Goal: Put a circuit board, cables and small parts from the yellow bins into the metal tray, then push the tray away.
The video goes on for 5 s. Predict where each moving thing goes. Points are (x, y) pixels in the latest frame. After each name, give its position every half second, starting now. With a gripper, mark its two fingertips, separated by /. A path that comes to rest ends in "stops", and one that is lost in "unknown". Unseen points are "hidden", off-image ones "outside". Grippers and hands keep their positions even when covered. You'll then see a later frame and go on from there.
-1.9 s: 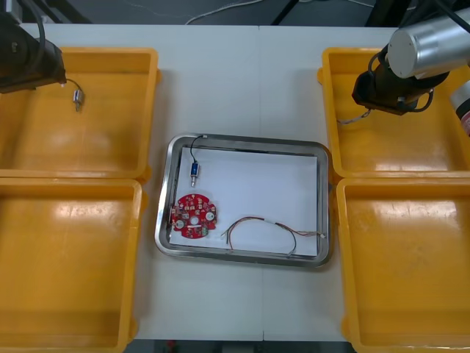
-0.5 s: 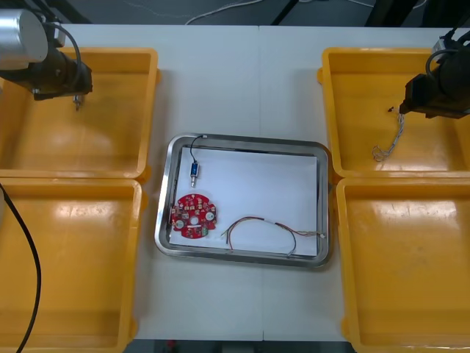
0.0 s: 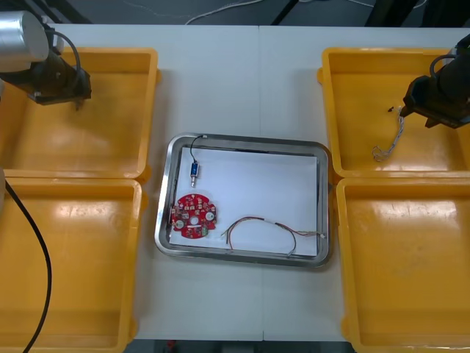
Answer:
small solenoid with black lead: (78, 96) (78, 96) (78, 96) (78, 96) (77, 89) (72, 88) (72, 91) (79, 95) (94, 101) (102, 105) (102, 105)
gray twisted cable: (391, 137) (391, 137) (391, 137) (391, 137) (391, 137) (393, 136) (393, 130) (391, 120) (381, 111) (353, 117) (300, 146)
robot's left gripper: (88, 95)/(67, 99) (87, 92)/(66, 96) (87, 97)/(66, 101) (82, 101)/(75, 102) (85, 91)/(78, 92) (74, 95)/(66, 95) (87, 89)/(79, 90) (85, 96)/(76, 97) (112, 110)/(104, 111) stops
robot's right gripper: (403, 115)/(424, 125) (398, 134)/(419, 145) (387, 139)/(407, 151) (386, 143)/(406, 155) (386, 146)/(405, 157) (393, 150)/(394, 151) (394, 139)/(395, 139) (401, 123)/(401, 123) (399, 112)/(400, 112) (365, 121)/(366, 121) (311, 154)/(312, 153)

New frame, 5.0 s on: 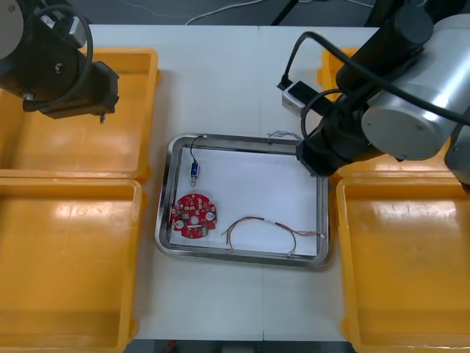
small solenoid with black lead: (102, 105) (101, 106) (101, 107) (101, 107) (105, 110) (114, 115) (119, 118) hidden hidden hidden hidden
gray twisted cable: (300, 146) (277, 173) (270, 179) stops
robot's left gripper: (111, 110)/(102, 111) (110, 111)/(102, 112) (110, 111)/(102, 112) (110, 112)/(102, 114) (110, 112)/(102, 113) (114, 113)/(105, 115) (141, 136)/(132, 138) (166, 167)/(158, 168) (194, 172)/(186, 172) (209, 171)/(202, 172) (212, 171)/(204, 171)
robot's right gripper: (311, 154)/(312, 153) (283, 178)/(283, 177) (281, 182)/(281, 180) (275, 191)/(281, 170) (292, 183)/(298, 161) (351, 161)/(360, 139) (398, 149)/(416, 132) (435, 169)/(461, 162) outside outside (469, 196)/outside

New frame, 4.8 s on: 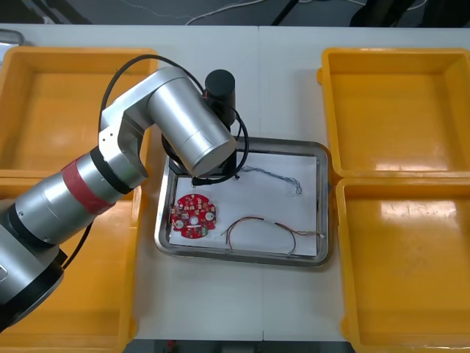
small solenoid with black lead: hidden hidden hidden (206, 170) (206, 170) (206, 170) (206, 170) (206, 170) (206, 170) (206, 165) (207, 158)
gray twisted cable: (269, 177) (269, 177) (269, 177) (269, 177) (269, 177) (269, 177) (269, 177) (269, 177) (269, 177) (269, 173) (269, 165)
metal tray: (243, 200) (243, 200) (243, 200) (243, 200) (243, 200) (243, 200) (243, 200) (243, 200) (243, 200) (243, 195) (243, 186)
red circuit board: (194, 216) (194, 216) (194, 216) (194, 216) (194, 216) (194, 216) (194, 216) (194, 216) (194, 216) (193, 211) (194, 202)
small solenoid with black lead: hidden hidden hidden (195, 168) (195, 168) (195, 168) (195, 168) (195, 168) (195, 168) (195, 164) (195, 156)
red and black wire harness: (269, 231) (269, 231) (269, 231) (269, 231) (269, 231) (269, 231) hidden hidden (269, 231) (269, 226) (268, 217)
robot's left gripper: (212, 170)/(205, 170) (212, 171)/(204, 171) (216, 173)/(193, 172) (212, 149)/(185, 152) (137, 117)/(110, 117) (44, 134)/(15, 138) (36, 158)/(7, 163) (31, 159)/(2, 158) stops
robot's right gripper: outside (467, 197)/outside (459, 195)/outside (417, 193)/(442, 187) (379, 208)/(401, 193) (326, 238)/(342, 215) (272, 244)/(285, 220) (243, 261)/(247, 235) (245, 276)/(248, 250) (250, 266)/(251, 257) (248, 246)/(248, 239)

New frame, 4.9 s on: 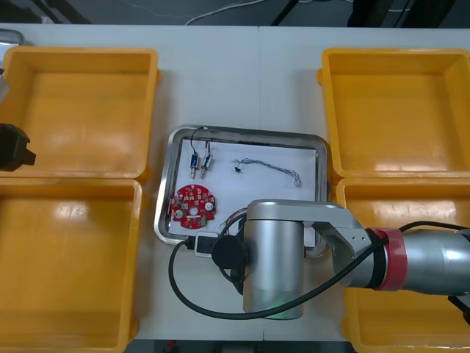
small solenoid with black lead: (206, 162) (208, 141) (209, 121) (210, 100) (208, 80) (206, 62) (204, 57) stops
gray twisted cable: (269, 169) (269, 147) (268, 126) (268, 104) (265, 82) (262, 64) (259, 60) stops
metal tray: (242, 191) (243, 167) (244, 143) (245, 119) (244, 97) (242, 78) (240, 74) stops
red circuit board: (193, 207) (195, 184) (198, 161) (200, 138) (200, 117) (199, 98) (197, 94) stops
small solenoid with black lead: (195, 160) (196, 139) (198, 119) (199, 99) (198, 78) (196, 61) (194, 57) stops
red and black wire harness: (268, 222) (269, 197) (270, 173) (270, 148) (269, 125) (267, 105) (265, 101) stops
robot's right gripper: (249, 253)/(250, 245) (247, 221)/(247, 215) (252, 197)/(253, 191) (255, 170)/(255, 165) (251, 147)/(252, 142) (250, 123)/(250, 118) (248, 123)/(248, 112) (248, 134)/(248, 112) (260, 148)/(263, 123) (309, 160)/(323, 137) (371, 163)/(395, 149)

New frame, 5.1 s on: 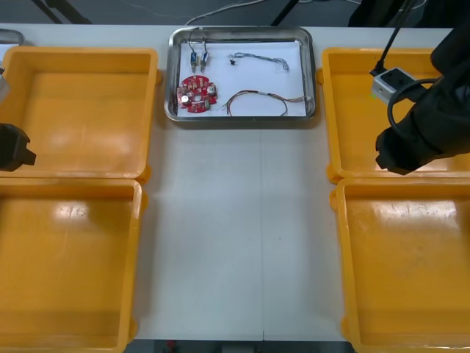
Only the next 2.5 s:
robot's right gripper: (380, 164)/(405, 151) (435, 173)/(465, 172) (458, 195)/outside (446, 195)/outside stops

